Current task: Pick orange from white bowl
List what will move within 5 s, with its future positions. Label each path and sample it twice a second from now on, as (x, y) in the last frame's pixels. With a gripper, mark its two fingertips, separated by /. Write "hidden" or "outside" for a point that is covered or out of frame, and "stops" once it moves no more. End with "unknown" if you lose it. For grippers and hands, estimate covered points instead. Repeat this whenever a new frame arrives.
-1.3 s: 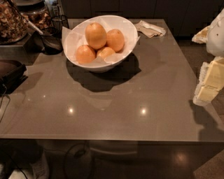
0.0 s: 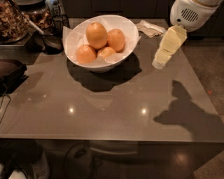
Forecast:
white gripper with yellowish fingers: (157, 67)/(164, 35) (146, 61)/(154, 30) (134, 55)/(144, 26) (127, 51)/(137, 23) (124, 51)/(134, 24) (110, 45)/(122, 22) (106, 43)/(118, 21) (99, 43)/(110, 23) (95, 44)/(104, 26) (92, 46)/(101, 27) (90, 47)/(99, 28)

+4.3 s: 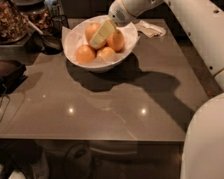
large orange: (96, 36) (96, 36) (96, 36) (96, 36) (96, 36) (96, 36) (96, 33) (96, 30) (97, 28) (97, 29) (99, 35)
white gripper with yellowish fingers: (93, 45)/(102, 27) (90, 46)/(100, 28) (89, 47)/(99, 29) (89, 47)/(98, 29) (90, 44)/(97, 30) (90, 44)/(97, 30) (90, 42)/(96, 28) (89, 39)/(96, 24) (88, 37)/(95, 22) (86, 38)/(94, 22) (84, 45)/(93, 28)

